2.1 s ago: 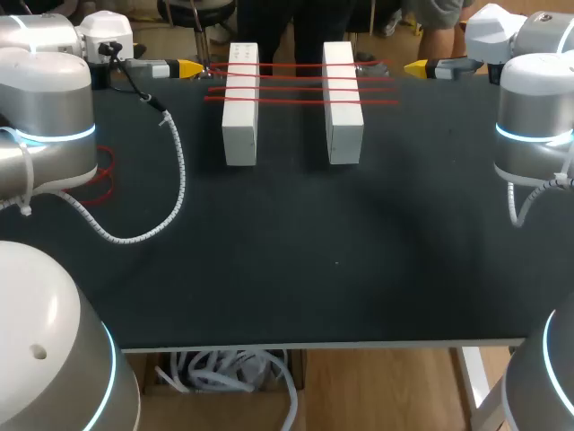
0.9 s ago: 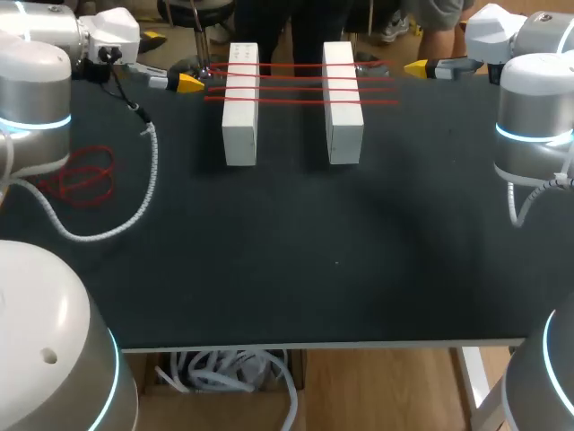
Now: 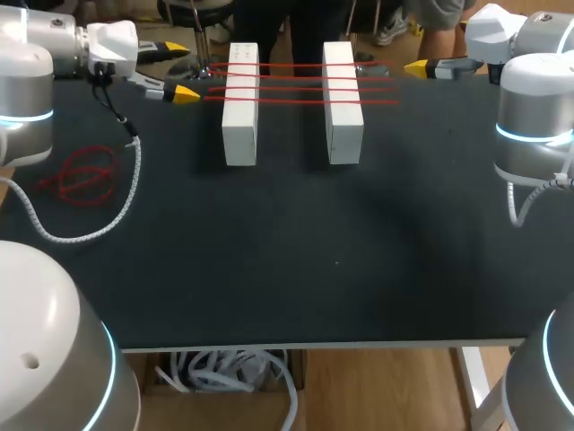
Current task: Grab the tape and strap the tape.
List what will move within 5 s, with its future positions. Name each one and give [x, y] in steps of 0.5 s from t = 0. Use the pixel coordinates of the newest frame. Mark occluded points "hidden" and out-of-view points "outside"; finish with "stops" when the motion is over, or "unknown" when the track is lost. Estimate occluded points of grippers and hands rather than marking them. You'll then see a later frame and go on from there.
red cable tie: [301, 101] [301, 101] [301, 101] [301, 101] [301, 101] [306, 99] [311, 95] [310, 92] [316, 87] [329, 83] [336, 87]
robot's left gripper: [189, 72] [196, 86] [201, 91] [205, 96] [206, 97] [211, 91] [222, 81] [222, 76] [226, 71] [244, 64] [250, 74]

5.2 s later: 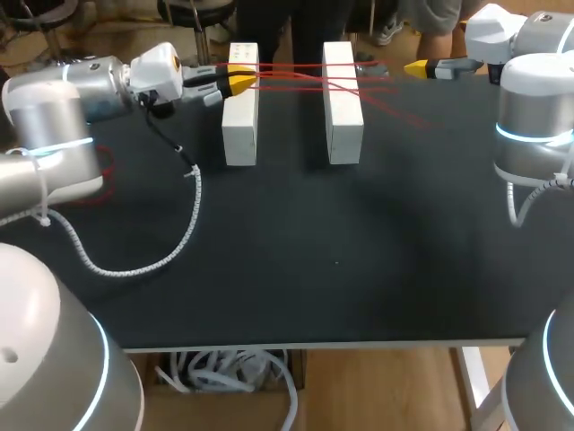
robot's right gripper: [435, 46] [435, 46] [435, 46] [449, 44] [456, 72] [444, 96] [440, 100] [420, 99] [421, 96] [427, 88] [424, 98]

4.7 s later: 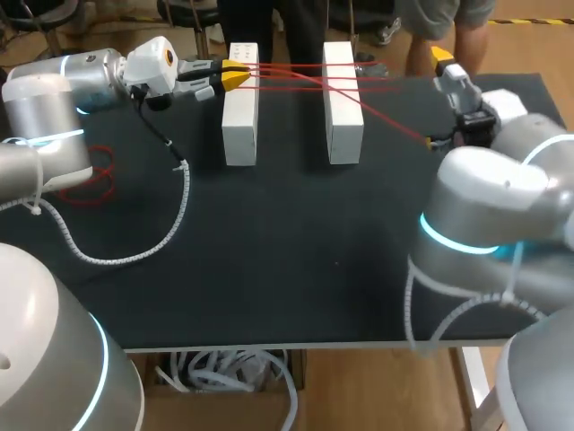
robot's right gripper: [430, 96] [419, 103] [415, 106] [410, 100] [414, 117] [410, 109] [409, 102] [414, 93] [419, 90] [427, 91] [426, 92]

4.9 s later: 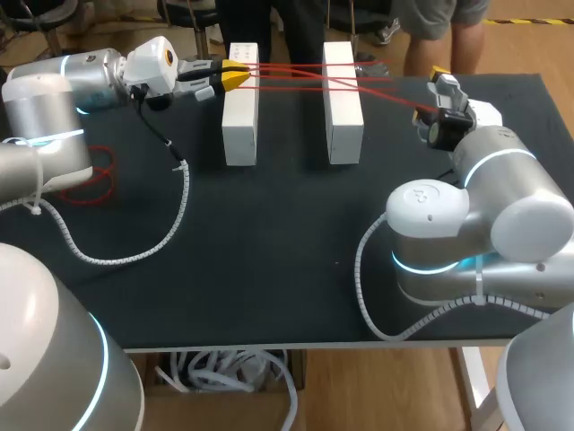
red cable tie: [339, 83] [339, 83] [339, 81] [336, 74] [337, 73] [342, 65] [347, 57] [348, 62] [343, 97] stops
robot's left gripper: [242, 71] [242, 71] [242, 71] [242, 71] [242, 75] [252, 69] [261, 57] [264, 52] [267, 52] stops
robot's right gripper: [427, 92] [424, 94] [425, 96] [419, 96] [424, 91] [424, 91] [424, 90] [424, 90] [424, 90] [423, 87] [409, 90]

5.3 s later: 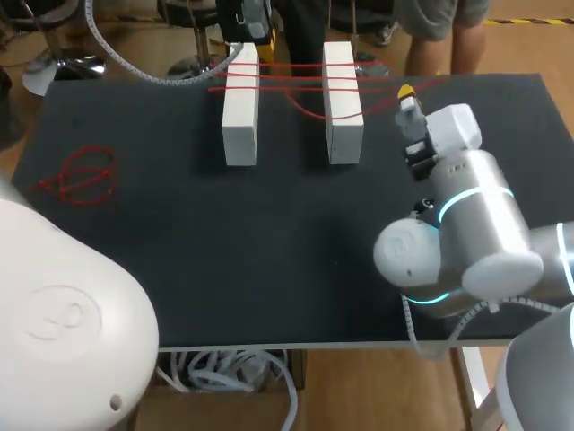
red cable tie: [343, 101] [340, 101] [335, 101] [330, 98] [326, 94] [325, 92] [322, 88] [320, 85] [319, 84] [318, 82] [316, 80]
robot's right gripper: [407, 94] [393, 89] [386, 93] [378, 86] [366, 70] [366, 63] [358, 60] [341, 53] [348, 45] [338, 55] [320, 53]

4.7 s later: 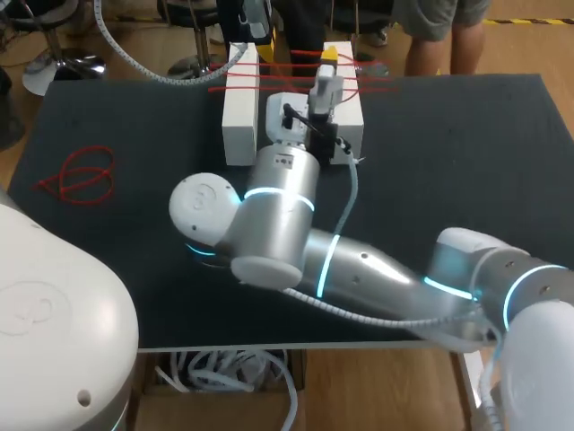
robot's right gripper: [330, 55] [315, 52] [309, 53] [312, 52] [314, 54] [315, 57] [314, 53] stops

